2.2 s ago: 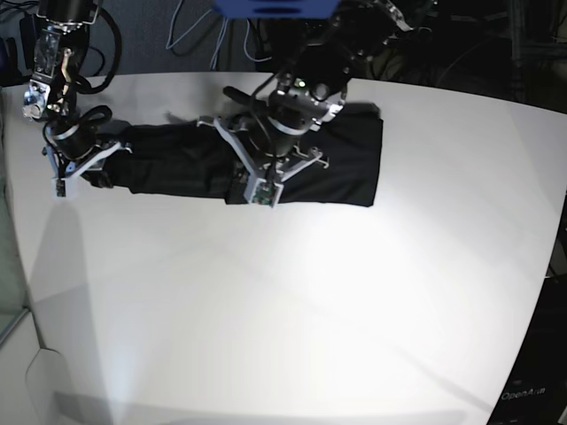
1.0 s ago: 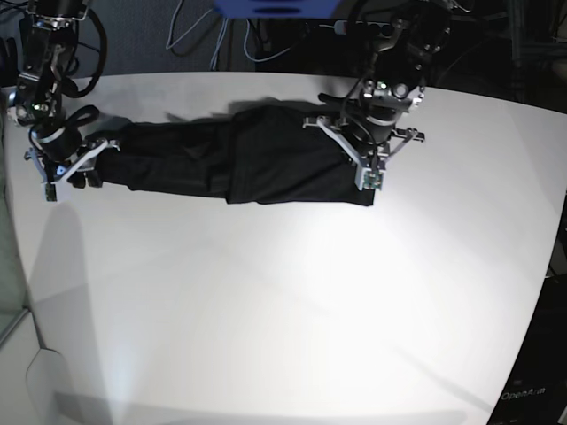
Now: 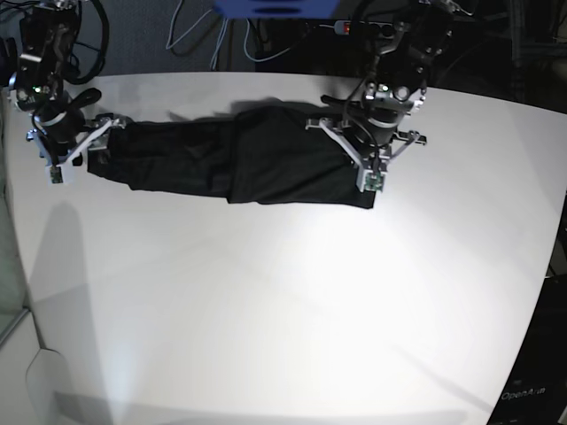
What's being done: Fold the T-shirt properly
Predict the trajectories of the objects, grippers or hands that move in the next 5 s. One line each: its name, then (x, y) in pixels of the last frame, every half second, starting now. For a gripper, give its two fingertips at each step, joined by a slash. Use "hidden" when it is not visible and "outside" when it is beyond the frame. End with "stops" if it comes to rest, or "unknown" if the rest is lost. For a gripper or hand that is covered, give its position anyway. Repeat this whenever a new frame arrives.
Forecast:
black T-shirt: (246, 158) (246, 158) (247, 158) (247, 159) (247, 161) (259, 160) (278, 159) (291, 159) (297, 159) (304, 159) (308, 158)
robot's left gripper: (353, 158)/(353, 158) (353, 158)/(353, 158) (353, 157)/(353, 157) (352, 165)/(352, 165) (364, 181)/(364, 181) (399, 166)/(399, 166) (426, 151)/(426, 151) (420, 158)/(420, 158) (406, 162)/(406, 162) (408, 161)/(407, 161) (411, 160)/(411, 160)
robot's right gripper: (114, 158)/(87, 160) (128, 153)/(102, 154) (123, 160)/(104, 159) (115, 166)/(113, 166) (110, 195)/(107, 195) (141, 192)/(138, 192) (184, 197)/(182, 198) (255, 203)/(252, 204) (336, 189)/(333, 191) (370, 176)/(368, 178) (380, 174)/(378, 176)

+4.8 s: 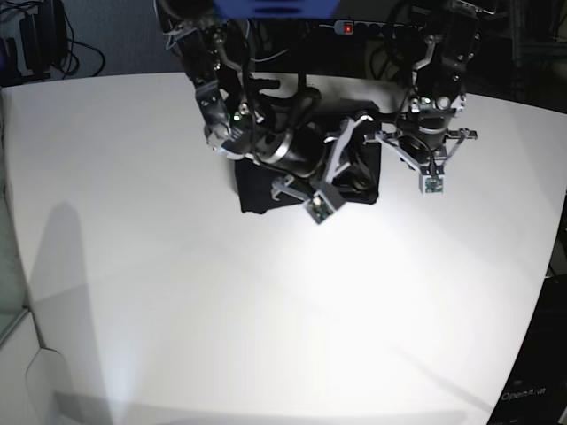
black T-shirt: (307, 158) (308, 158) (309, 158) (310, 158) (310, 158) (310, 158) (309, 158) (312, 159) (316, 162) stops
robot's left gripper: (411, 161)/(411, 161) (414, 151)/(413, 151) (413, 150)/(413, 150) (429, 139)/(429, 139) (425, 131)/(424, 130) (401, 125)/(401, 125) (386, 137)/(386, 137) (358, 197)/(358, 197) (404, 223)/(403, 223) (402, 154)/(402, 154) (395, 172)/(395, 172)
robot's right gripper: (372, 177)/(369, 179) (380, 173)/(378, 175) (386, 165)/(368, 179) (381, 182)/(362, 199) (302, 202)/(296, 206) (251, 207)/(246, 210) (241, 204)/(237, 208) (249, 142)/(245, 145) (238, 135)/(233, 138) (215, 172)/(210, 175) (253, 154)/(248, 158)

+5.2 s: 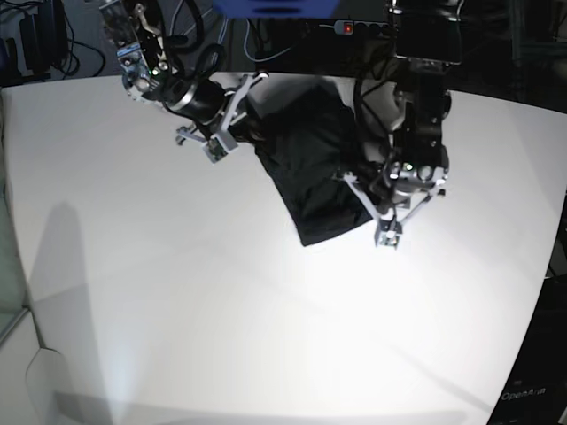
robot's left gripper: (374, 194)/(374, 194) (364, 234)/(364, 234) (348, 223)/(348, 223) (326, 225)/(326, 225) (318, 218)/(318, 218) (329, 275)/(329, 275) (419, 184)/(419, 184) (440, 96)/(439, 96) (406, 34)/(406, 34) (367, 21)/(367, 21) (378, 21)/(378, 21)
robot's right gripper: (270, 132)/(265, 136) (257, 124)/(252, 128) (213, 156)/(208, 159) (214, 146)/(209, 149) (216, 128)/(211, 131) (210, 128)/(205, 131) (123, 114)/(121, 114) (88, 49)/(86, 49) (130, 0)/outside outside (146, 1)/(144, 1)

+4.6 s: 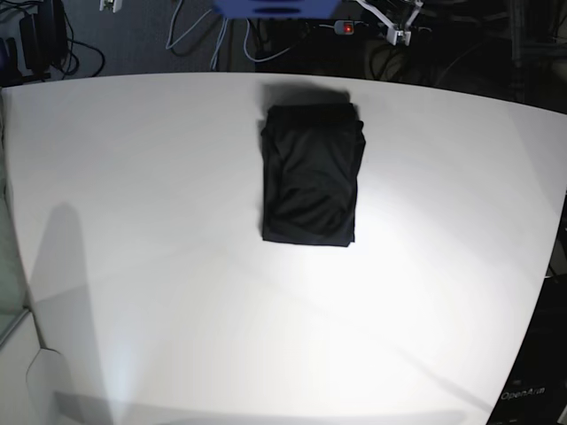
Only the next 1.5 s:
robot's right gripper: outside (148, 2)/(147, 3) (156, 10)/(154, 10) (176, 17)/(174, 17)

